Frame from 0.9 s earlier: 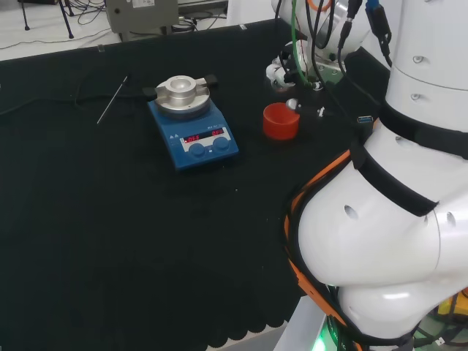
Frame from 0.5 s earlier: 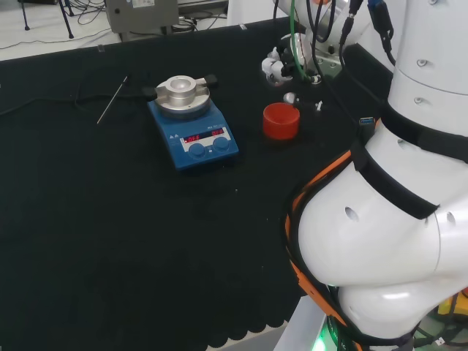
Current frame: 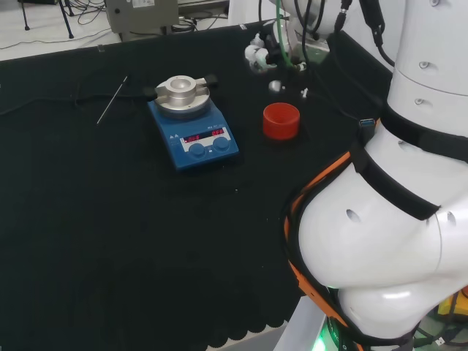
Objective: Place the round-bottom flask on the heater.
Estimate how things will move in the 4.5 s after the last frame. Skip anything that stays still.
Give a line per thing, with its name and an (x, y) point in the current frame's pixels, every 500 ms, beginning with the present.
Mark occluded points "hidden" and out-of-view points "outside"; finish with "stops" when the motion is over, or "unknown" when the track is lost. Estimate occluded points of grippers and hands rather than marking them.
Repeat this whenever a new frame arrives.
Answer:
clear round-bottom glass flask: (260, 61) (226, 56) (207, 61) (187, 65) (182, 70) (181, 76) (181, 80) stops
robot's hand: (257, 52) (222, 46) (199, 49) (182, 54) (174, 60) (174, 64) (174, 71) (174, 72) (178, 72) (180, 69)

